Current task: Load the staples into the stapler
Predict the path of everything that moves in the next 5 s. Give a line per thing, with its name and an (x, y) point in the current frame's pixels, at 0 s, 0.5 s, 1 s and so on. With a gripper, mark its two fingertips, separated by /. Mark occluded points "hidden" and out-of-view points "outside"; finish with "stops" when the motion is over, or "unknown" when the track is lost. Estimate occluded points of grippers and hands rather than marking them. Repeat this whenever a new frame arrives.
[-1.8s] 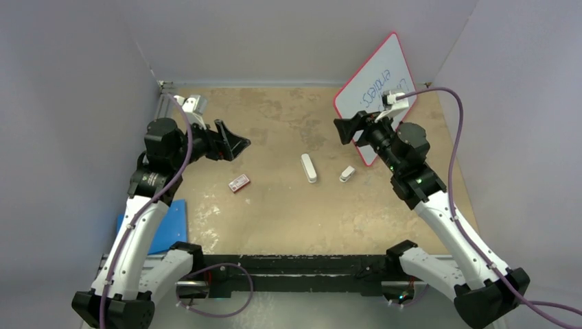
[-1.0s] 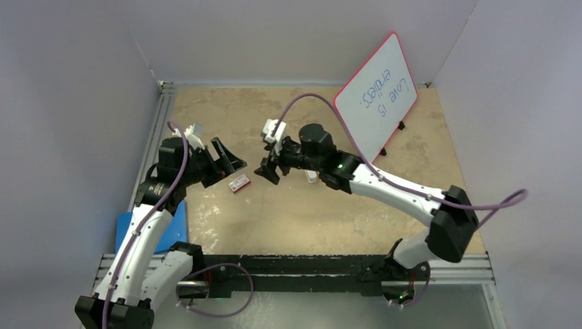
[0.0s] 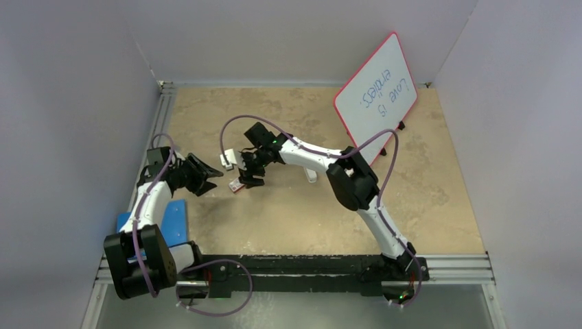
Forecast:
red and white staple box sleeve: (238, 184) (236, 184) (244, 190) hidden hidden hidden hidden hidden hidden (264, 204) (264, 204)
robot's left gripper: (216, 183)/(222, 173) (217, 187)/(222, 178) (221, 189)/(225, 180) (237, 196)/(244, 186) (241, 207)/(245, 200) (245, 204)/(248, 199) (249, 207)/(252, 203) (254, 207)/(256, 204) stops
robot's right gripper: (246, 188)/(241, 172) (244, 186)/(240, 174) (246, 188)/(243, 179) (267, 208)/(265, 194) (260, 214)/(257, 198) (258, 214)/(255, 199) (259, 212)/(257, 200) (259, 211)/(258, 201) (259, 214)/(257, 198) (273, 204)/(271, 188) (274, 208)/(272, 196)

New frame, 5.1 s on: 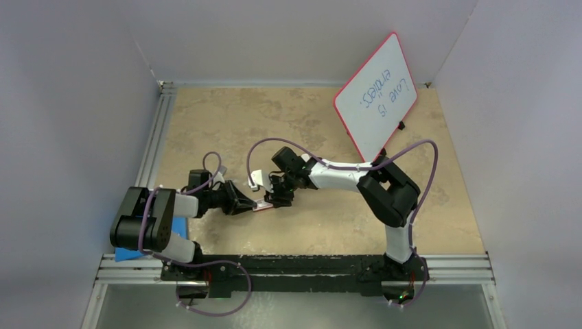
robot's right gripper: (274, 207)/(273, 197) (274, 209)/(272, 195) (269, 210)/(268, 201) (268, 211)/(266, 199) (277, 212)/(276, 196) (277, 209)/(276, 198) (277, 208)/(276, 199) (276, 207)/(276, 199) (279, 209)/(279, 200) (288, 210)/(289, 201) (289, 212)/(290, 196)

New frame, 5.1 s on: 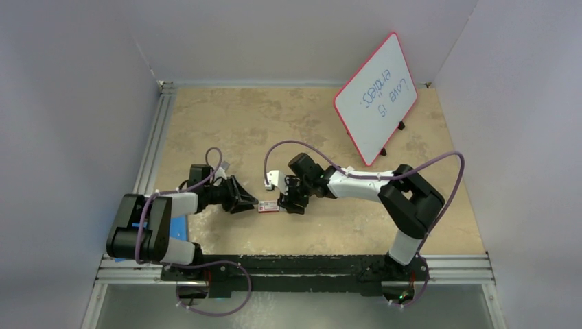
red and white staple box sleeve: (268, 206) (266, 205) (266, 205) (261, 205) (260, 205) (259, 205) (259, 204) (261, 201) (263, 191) (262, 185) (259, 179)
robot's left gripper: (254, 205)/(258, 201) (258, 205)/(260, 203) (258, 204)/(258, 204) (253, 204)/(254, 204) (242, 203)/(247, 199) (251, 210)/(257, 206) (263, 223)/(268, 221) (264, 211)/(266, 210) (259, 201)/(261, 200) (260, 195)/(262, 194) (256, 200)/(259, 198)
robot's right gripper: (288, 211)/(289, 197) (283, 209)/(283, 199) (284, 209)/(284, 200) (288, 212)/(289, 199) (283, 206)/(286, 186) (280, 183)/(285, 178) (284, 208)/(288, 207) (284, 220)/(293, 219) (280, 214)/(287, 213) (285, 192)/(293, 192) (278, 189)/(286, 187)

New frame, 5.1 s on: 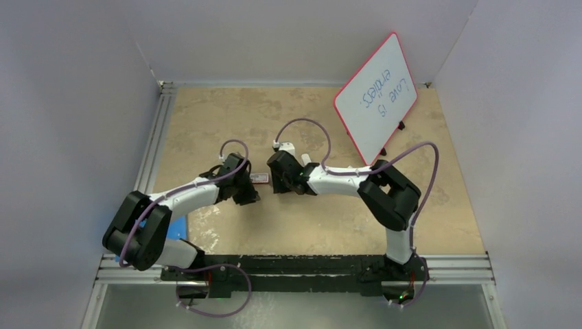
red and white staple box sleeve: (259, 178) (258, 175) (257, 169) stops
long white stapler: (309, 168) (309, 168) (309, 168) (309, 168) (309, 168) (308, 172) (297, 178) (284, 184) stops
robot's left gripper: (255, 199)/(259, 198) (256, 186)/(259, 184) (256, 176)/(261, 172) (249, 168)/(255, 162) (242, 170)/(255, 160) (254, 190)/(267, 181) (266, 209)/(277, 200) (278, 208)/(284, 204) (277, 202)/(282, 199) stops
robot's right gripper: (276, 186)/(284, 184) (275, 161)/(283, 160) (296, 154)/(313, 153) (302, 163)/(319, 162) (305, 173)/(318, 171) (307, 175)/(315, 174) (295, 184)/(302, 185) (281, 190)/(287, 192) (278, 192)/(283, 194) (279, 193)/(284, 194) (284, 190)/(290, 191)

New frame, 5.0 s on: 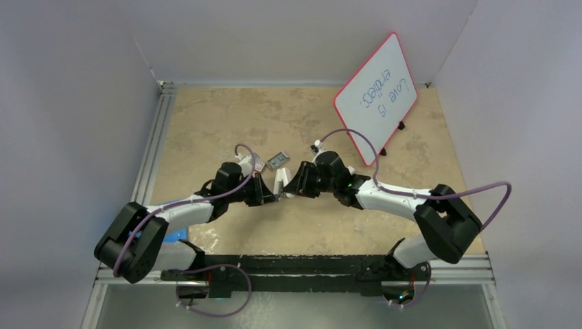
robot's right gripper: (285, 189)/(290, 191) (293, 180)/(299, 182) (298, 170)/(303, 172) (296, 169)/(301, 171) (294, 164)/(300, 166) (296, 165)/(303, 167) (296, 163)/(309, 167) (284, 173)/(299, 178) (278, 181)/(289, 184) (275, 178)/(283, 180) (275, 179)/(281, 181)

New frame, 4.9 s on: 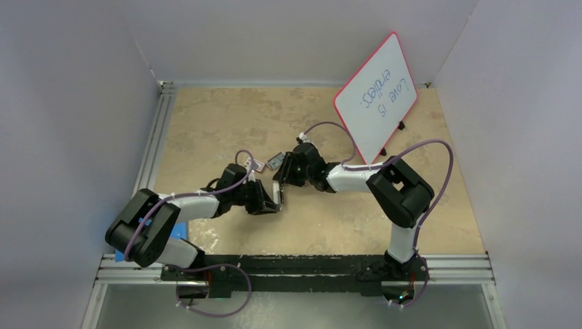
long white stapler: (278, 182) (281, 181) (275, 184) (266, 191) stops
small white stapler piece: hidden hidden hidden (347, 174) (347, 174) (347, 174) hidden hidden hidden hidden (314, 193)
robot's left gripper: (277, 210)/(279, 209) (272, 212)/(277, 209) (247, 191)/(260, 184) (210, 183)/(228, 171) (208, 182)/(227, 171) (212, 180)/(233, 170) (228, 163)/(247, 157) (252, 161)/(267, 158) (263, 163)/(275, 162) (278, 180)/(291, 179) (292, 203)/(301, 203)
robot's right gripper: (274, 178)/(282, 180) (277, 177)/(283, 178) (269, 174)/(276, 174) (263, 183)/(270, 182) (260, 182)/(271, 180) (259, 179)/(275, 177) (305, 161)/(323, 165) (341, 165)/(357, 172) (343, 171)/(349, 173) (333, 174)/(338, 175) (315, 191)/(319, 193)

